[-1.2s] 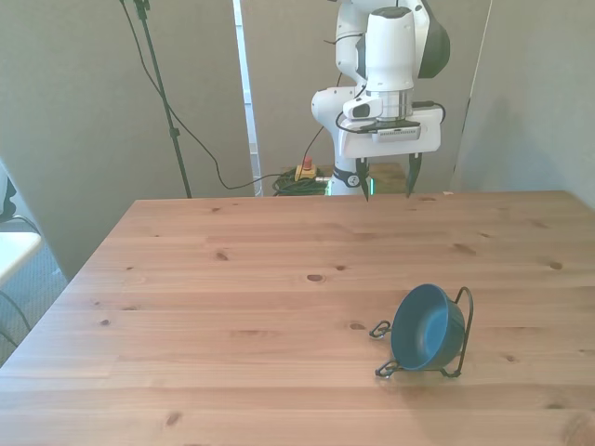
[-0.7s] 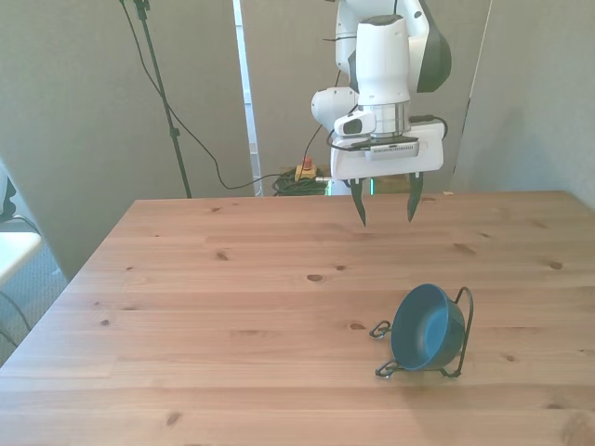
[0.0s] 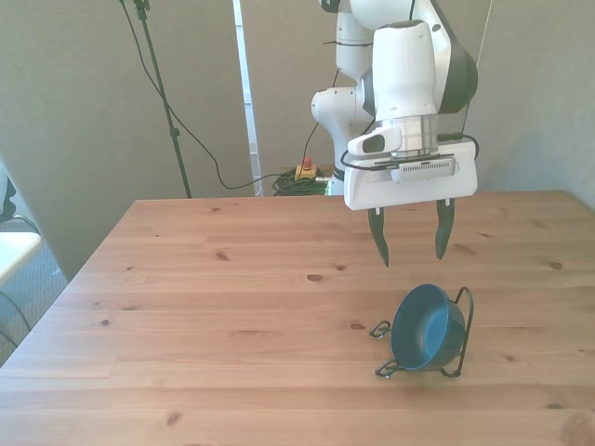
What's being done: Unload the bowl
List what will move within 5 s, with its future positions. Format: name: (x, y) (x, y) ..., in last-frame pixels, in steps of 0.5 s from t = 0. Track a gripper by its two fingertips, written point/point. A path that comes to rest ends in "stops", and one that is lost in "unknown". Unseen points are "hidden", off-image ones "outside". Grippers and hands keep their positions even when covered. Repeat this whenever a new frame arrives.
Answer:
blue bowl: (428, 328) (428, 328) (428, 328) (428, 328) (428, 328) (428, 327) (428, 327) (422, 321) (413, 289) (372, 243) (353, 241)
gripper: (390, 263)/(438, 256) (401, 287)/(447, 275) (409, 296)/(451, 277) (416, 309)/(454, 284) (422, 308)/(458, 280) (427, 305)/(454, 284) (433, 303)/(445, 293) (441, 300)/(442, 299) (442, 272)/(442, 272) (401, 227)/(401, 227) (375, 230)/(375, 230)

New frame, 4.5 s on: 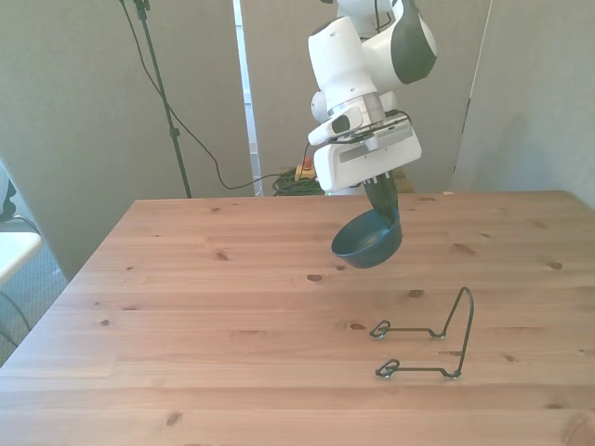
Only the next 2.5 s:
blue bowl: (367, 239) (351, 242) (342, 245) (344, 250) stops
gripper: (396, 227)/(396, 227) (373, 232)/(373, 232) (365, 245)/(365, 245) (367, 250)/(369, 250) (359, 250)/(374, 249) (359, 231)/(392, 230)

